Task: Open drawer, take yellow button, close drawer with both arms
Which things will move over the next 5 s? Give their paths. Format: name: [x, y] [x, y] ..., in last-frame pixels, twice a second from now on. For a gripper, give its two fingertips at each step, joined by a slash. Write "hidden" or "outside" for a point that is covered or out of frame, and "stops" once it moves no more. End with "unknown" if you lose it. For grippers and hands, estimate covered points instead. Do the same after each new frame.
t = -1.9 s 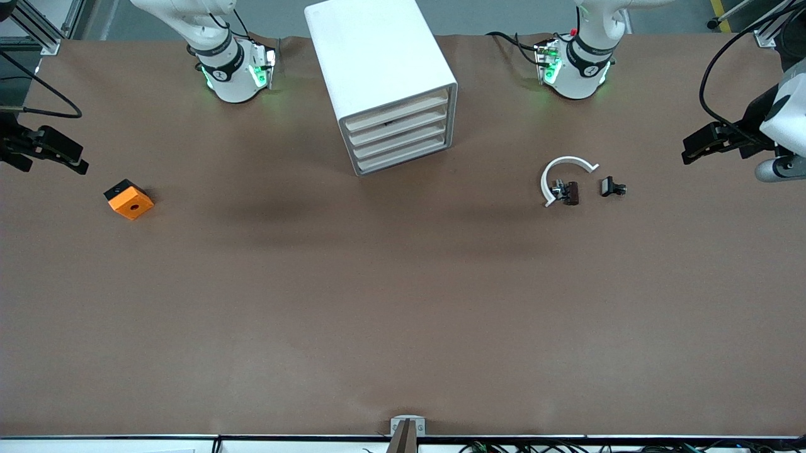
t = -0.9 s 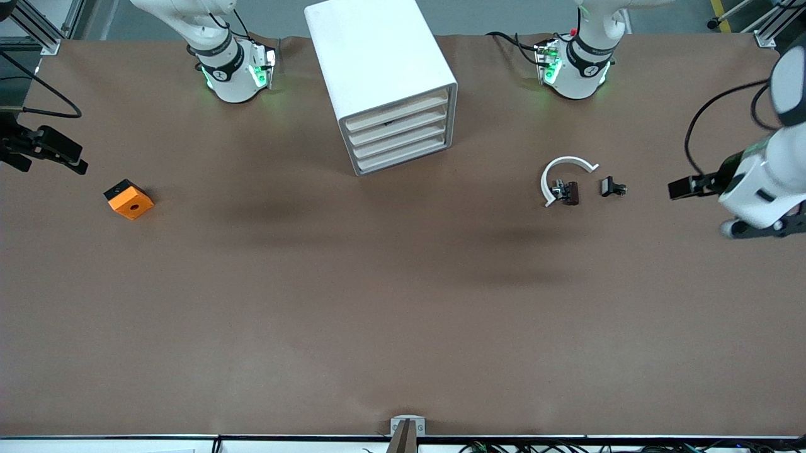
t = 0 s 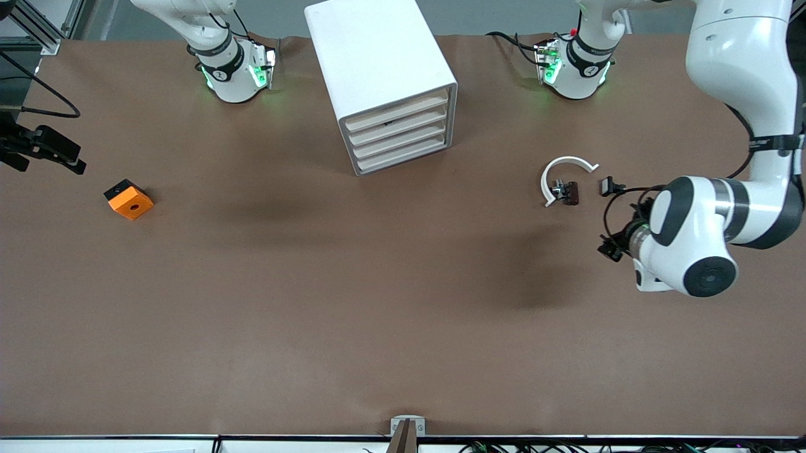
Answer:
white drawer: [383, 68] [383, 68] [383, 68] [383, 68] [383, 68] [383, 68] [383, 68] [383, 68] [393, 89] [405, 114] [408, 128]
robot's left gripper: [606, 236]/[633, 208] [552, 225]/[568, 190] [544, 212]/[556, 177] [486, 192]/[491, 161] [439, 160]/[437, 134] [424, 144]/[423, 125] [411, 124]/[409, 107] [406, 109]/[405, 99] [408, 110]/[407, 106] [429, 148]/[429, 144] [447, 172]/[446, 162]
robot's right gripper: [29, 167]/[81, 169] [30, 167]/[83, 169] [29, 167]/[83, 169] [29, 167]/[82, 169] [28, 166]/[81, 169] [28, 166]/[82, 169] [27, 166]/[82, 168] [25, 167]/[79, 170] [22, 168]/[78, 170] [30, 168]/[84, 170] [131, 143]/[177, 158]

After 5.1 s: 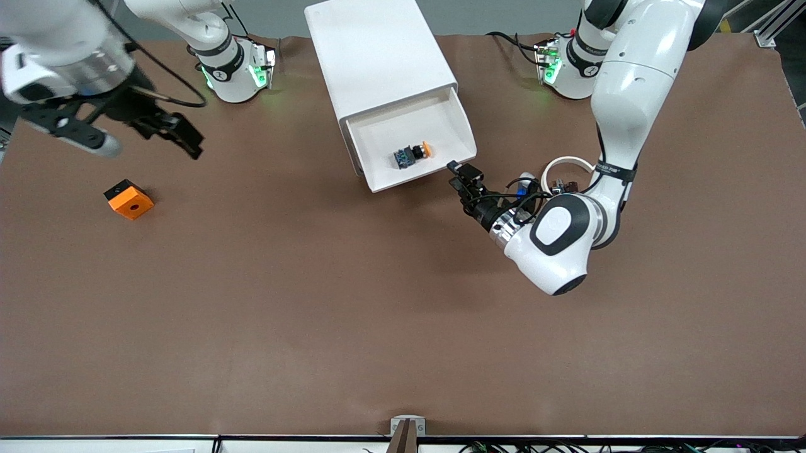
white drawer: [407, 128] [407, 128] [407, 128] [407, 128] [407, 128] [407, 128] [407, 128] [407, 128] [407, 128] [407, 128] [399, 110]
yellow push button with dark body: [412, 155] [412, 155] [412, 155] [412, 155] [412, 155] [412, 155] [412, 155] [399, 155] [305, 142] [152, 175] [128, 229]
robot's left gripper: [451, 177]/[449, 163] [472, 203]/[470, 176] [528, 231]/[528, 199] [561, 241]/[568, 202] [574, 254]/[597, 220] [569, 247]/[604, 223] [529, 232]/[566, 218] [477, 205]/[515, 196] [429, 197]/[466, 190] [421, 200]/[456, 192] [401, 175]/[434, 163]
robot's right gripper: [150, 137]/[194, 155] [273, 125]/[305, 155] [351, 141]/[375, 172] [378, 154]/[399, 183] [390, 144]/[412, 173] [392, 146]/[412, 172] [397, 155]/[407, 168] [383, 155]/[393, 169] [284, 147]/[302, 158] [142, 183]/[163, 188] [112, 245]/[130, 245]

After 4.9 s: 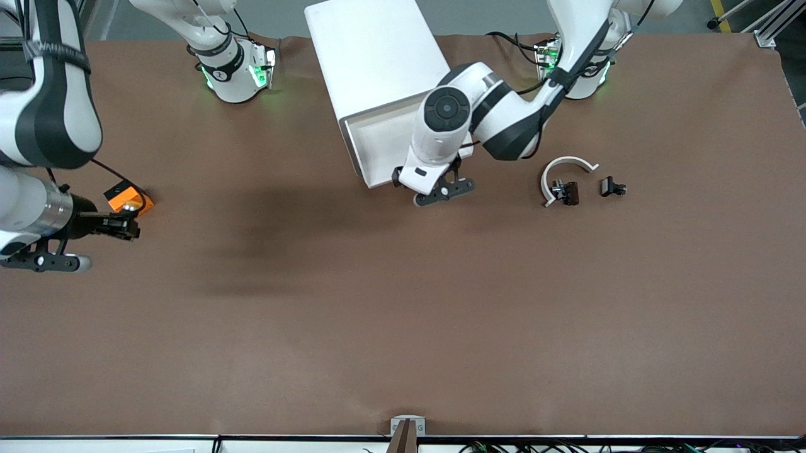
white drawer: [404, 125] [385, 75] [383, 68] stops
yellow push button with dark body: [127, 221] [130, 248] [151, 258] stops
robot's left gripper: [405, 184]/[440, 173] [385, 148]/[418, 135] [380, 135]/[411, 121] [383, 148]/[413, 130] [459, 230]/[488, 206] [549, 262]/[578, 235] [632, 265]/[671, 245] [674, 225]/[724, 212] [696, 168]/[751, 159] [688, 134]/[743, 128] [681, 135]/[736, 129]
robot's right gripper: [116, 232]/[135, 233] [119, 260]/[136, 260] [141, 269]/[157, 269] [145, 270]/[160, 268] [142, 270]/[164, 268] [128, 272]/[162, 270] [118, 256]/[153, 257] [97, 223]/[137, 227] [76, 199]/[121, 201] [54, 192]/[102, 195] [25, 190]/[78, 193]

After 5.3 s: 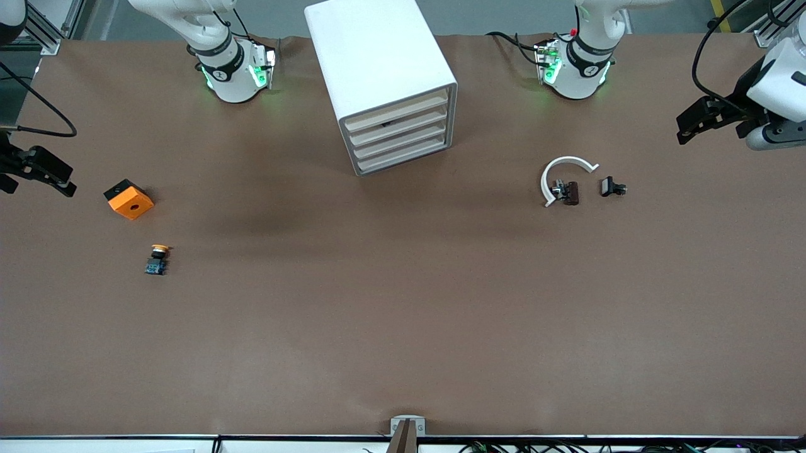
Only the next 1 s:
robot's right gripper: [16, 189]/[70, 192] [2, 173]/[56, 177] [5, 174]/[56, 177]

